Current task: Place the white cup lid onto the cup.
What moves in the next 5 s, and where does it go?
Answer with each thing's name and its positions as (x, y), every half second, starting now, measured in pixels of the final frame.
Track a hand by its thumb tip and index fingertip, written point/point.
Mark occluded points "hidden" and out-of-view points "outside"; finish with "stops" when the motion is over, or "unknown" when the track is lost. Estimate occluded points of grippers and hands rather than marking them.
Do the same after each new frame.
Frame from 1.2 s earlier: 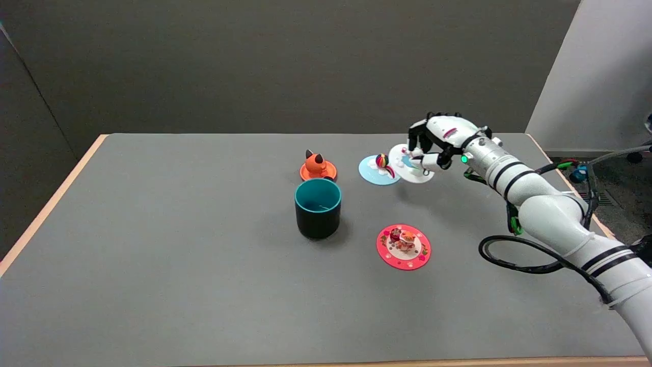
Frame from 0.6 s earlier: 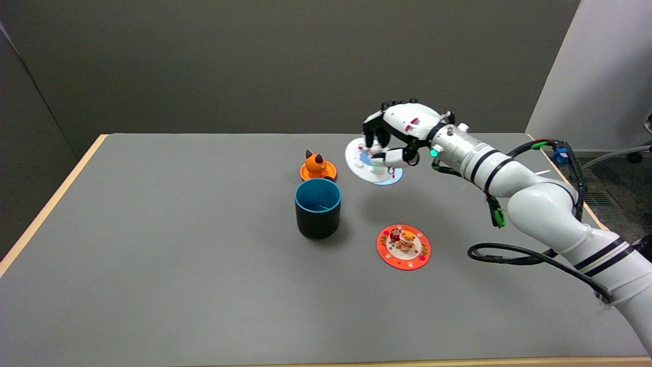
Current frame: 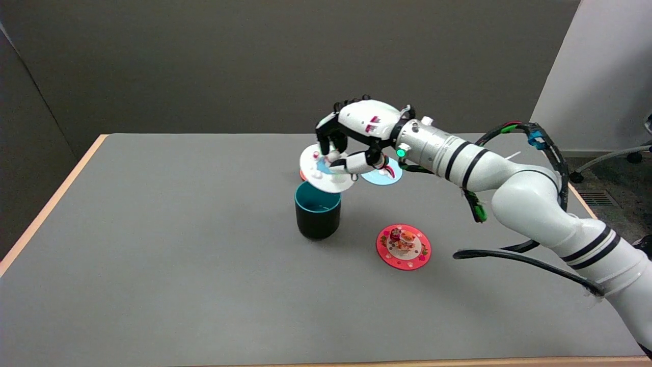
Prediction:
white cup lid: (327, 168) (305, 179) (305, 189) (311, 189) (316, 190) (319, 191) (319, 193) (318, 195) stops
white robot hand: (331, 166)/(324, 154) (310, 177)/(303, 165) (308, 187)/(300, 175) (313, 186)/(305, 174) (318, 187)/(309, 176) (321, 188)/(311, 177) (319, 190)/(310, 180) (317, 192)/(308, 182) (314, 192)/(305, 183) (311, 187)/(300, 175) (313, 171)/(301, 156)

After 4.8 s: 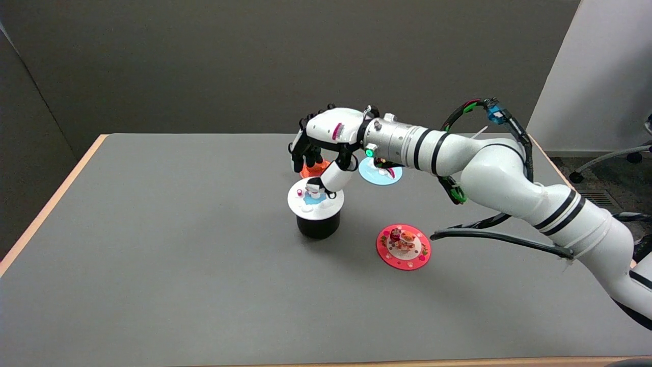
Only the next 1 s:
white robot hand: (310, 183)/(297, 170) (318, 152)/(307, 134) (356, 121)/(354, 96)

